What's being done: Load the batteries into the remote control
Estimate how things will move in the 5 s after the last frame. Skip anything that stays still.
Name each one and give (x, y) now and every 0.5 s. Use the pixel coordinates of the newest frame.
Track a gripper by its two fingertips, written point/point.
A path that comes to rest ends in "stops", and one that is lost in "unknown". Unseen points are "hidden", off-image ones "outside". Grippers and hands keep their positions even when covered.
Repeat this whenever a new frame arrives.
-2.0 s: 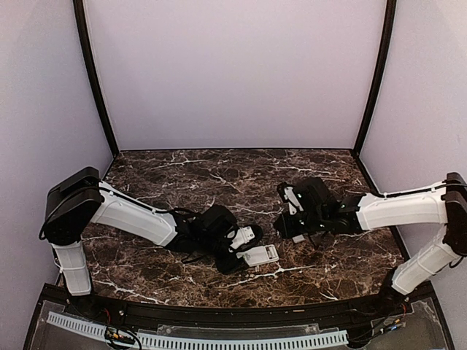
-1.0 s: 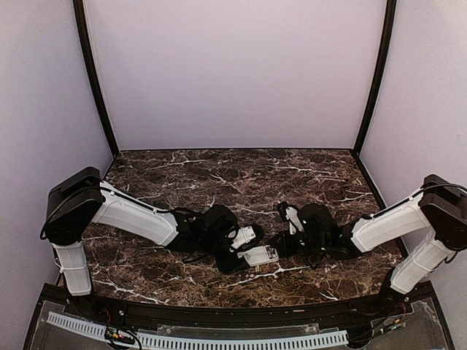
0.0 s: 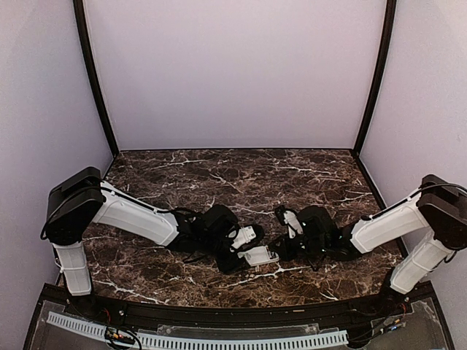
robot's left gripper: (240, 253)/(247, 270) (241, 253)/(247, 270) (241, 253)/(247, 269) (241, 253)/(248, 269) (241, 253)/(248, 270) (241, 253)/(248, 270) (241, 252)/(250, 274) (230, 256)/(240, 277) stops
robot's right gripper: (270, 246)/(271, 246) (270, 247)/(271, 247) (271, 248)/(273, 248) (271, 253)/(276, 251) (278, 248)/(282, 247) (275, 250)/(281, 248) (272, 244)/(274, 244) (267, 248)/(267, 248) (267, 246)/(267, 246) (267, 240)/(268, 240) (274, 256)/(281, 253)

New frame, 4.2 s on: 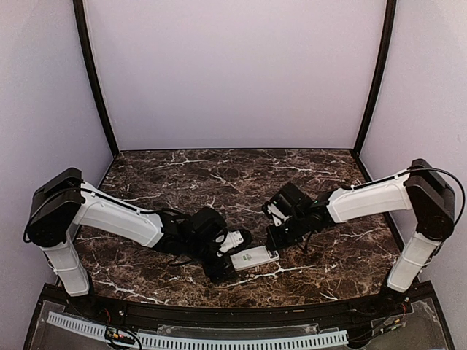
white remote control: (255, 257) (254, 257) (254, 257) (254, 258) (254, 258) (253, 257) (252, 255) (242, 244) (231, 229) (233, 231) (228, 243)
small purple battery: (271, 252) (271, 252) (271, 252) (271, 252) (270, 252) (269, 252) (268, 250) (267, 249) hidden hidden (253, 256)
robot's left gripper: (227, 256)/(237, 278) (226, 255)/(236, 277) (226, 255)/(236, 277) (226, 255)/(236, 277) (226, 255)/(236, 277) (231, 250)/(241, 276) (238, 252)/(244, 267) (225, 236)/(229, 254) (222, 221)/(218, 233) (220, 213)/(225, 230) (208, 247)/(217, 261)
robot's right gripper: (267, 246)/(267, 246) (268, 244)/(274, 242) (274, 257)/(280, 254) (273, 255)/(277, 253) (274, 252)/(274, 252) (275, 247)/(278, 246) (283, 243)/(287, 241) (287, 234)/(292, 233) (283, 234)/(288, 233) (282, 237)/(287, 236) (269, 241)/(275, 240)

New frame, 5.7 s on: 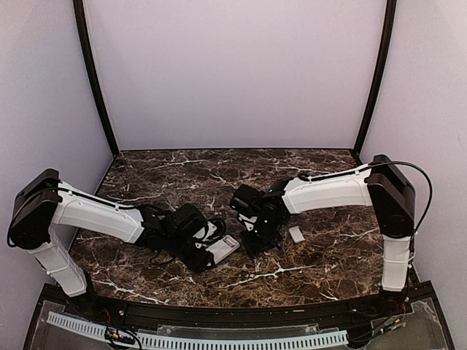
white remote control: (218, 252) (217, 252) (243, 265) (258, 274) (258, 275) (258, 272) (256, 263) (255, 260) stops
small purple battery: (253, 256) (253, 256) hidden hidden hidden hidden hidden (268, 246) (267, 247) stops
robot's left gripper: (201, 257)/(213, 267) (201, 258)/(212, 267) (226, 268)/(233, 282) (239, 270)/(243, 286) (242, 267)/(247, 291) (244, 267)/(248, 283) (238, 261)/(249, 275) (235, 261)/(248, 273) stops
robot's right gripper: (249, 255)/(258, 251) (253, 258)/(254, 258) (267, 243)/(268, 242) (262, 244)/(263, 243) (274, 253)/(275, 252) (280, 255)/(281, 255) (273, 240)/(274, 239) (266, 238)/(267, 237) (260, 236)/(261, 235) (263, 241)/(264, 240) (265, 244)/(266, 243)

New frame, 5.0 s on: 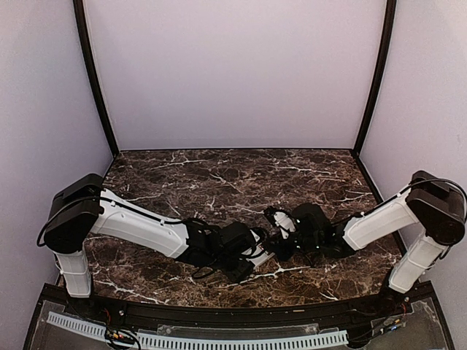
small purple battery: (266, 250) (266, 250) (266, 250) (266, 249) (265, 248) (264, 246) (263, 246) (263, 246) (263, 246) hidden (263, 228)
robot's left gripper: (234, 261)/(246, 273) (233, 261)/(246, 273) (233, 261)/(246, 273) (233, 261)/(246, 273) (232, 260)/(245, 272) (232, 260)/(245, 272) (232, 260)/(245, 272) (232, 260)/(244, 272) (232, 260)/(245, 272) (224, 258)/(240, 275) (217, 262)/(231, 281)
robot's right gripper: (265, 244)/(266, 244) (265, 246)/(265, 245) (264, 246)/(266, 245) (265, 249)/(269, 246) (268, 223)/(272, 221) (257, 232)/(259, 231) (255, 239)/(257, 238) (256, 240)/(257, 240) (257, 241)/(258, 240) (260, 233)/(264, 231) (254, 216)/(263, 210)

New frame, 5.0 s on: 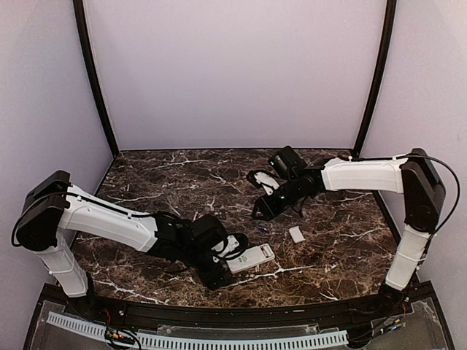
small purple battery: (263, 228) (263, 228) hidden hidden hidden hidden (264, 246) (264, 249) (264, 253) stops
robot's left gripper: (217, 262)/(231, 281) (209, 252)/(224, 272) (202, 254)/(217, 274) (204, 252)/(219, 274) (223, 252)/(234, 276) (234, 254)/(242, 271) (232, 261)/(240, 275) (231, 260)/(241, 278) (230, 260)/(241, 280) (256, 238)/(264, 244) (260, 246)/(265, 249)
robot's right gripper: (254, 216)/(263, 210) (253, 224)/(261, 214) (260, 230)/(263, 225) (264, 229)/(265, 228) (266, 216)/(267, 215) (266, 237)/(267, 237) (266, 245)/(268, 245) (265, 248)/(266, 247) (264, 250)/(265, 249) (264, 252)/(265, 251) (265, 254)/(266, 254)

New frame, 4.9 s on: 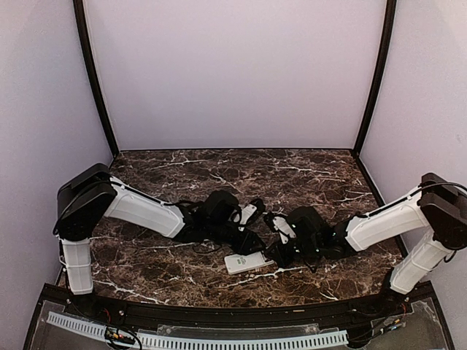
robot's left gripper: (259, 244)/(265, 248) (264, 247)/(266, 248) (268, 247)/(269, 248) (269, 247)/(269, 247) (267, 249)/(269, 250) (268, 248)/(269, 249) (257, 248)/(264, 254) (249, 256)/(256, 271) (248, 256)/(254, 271) stops
robot's right gripper: (265, 254)/(266, 254) (266, 255)/(267, 254) (267, 255)/(268, 255) (267, 255)/(268, 254) (267, 255)/(268, 254) (268, 255)/(269, 254) (269, 254)/(270, 254) (271, 254)/(272, 253) (272, 254)/(274, 253) (274, 255)/(279, 253) (269, 247)/(274, 245)

